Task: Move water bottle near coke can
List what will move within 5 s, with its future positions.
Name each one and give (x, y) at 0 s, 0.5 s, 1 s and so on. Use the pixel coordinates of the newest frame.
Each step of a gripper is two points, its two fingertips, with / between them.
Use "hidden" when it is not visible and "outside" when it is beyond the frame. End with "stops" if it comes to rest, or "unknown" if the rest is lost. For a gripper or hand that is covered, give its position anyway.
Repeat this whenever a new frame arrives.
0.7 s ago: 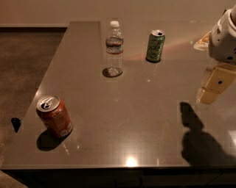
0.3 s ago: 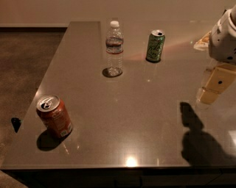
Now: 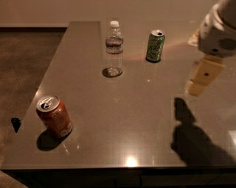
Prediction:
clear plastic water bottle: (115, 50) (115, 50) (115, 50) (115, 50) (115, 50) (114, 50) (111, 49) (107, 50) (110, 63) (113, 82) (109, 91)
robot gripper with tan fingers: (189, 95)/(189, 42) (152, 68)/(162, 29) (126, 54)/(143, 23) (111, 50)/(131, 22) (105, 50)/(127, 25) (102, 49)/(117, 33) (99, 47)/(109, 37) (94, 47)/(104, 36) (96, 63)/(105, 49) (99, 85)/(109, 67) (96, 96)/(105, 76)

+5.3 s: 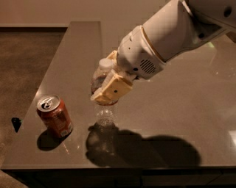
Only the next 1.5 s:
clear plastic water bottle: (105, 93) (101, 96) (98, 98) (95, 99)
robot gripper with tan fingers: (93, 99)/(101, 78) (90, 103)/(97, 82) (86, 105)/(93, 84) (84, 106)/(90, 86)

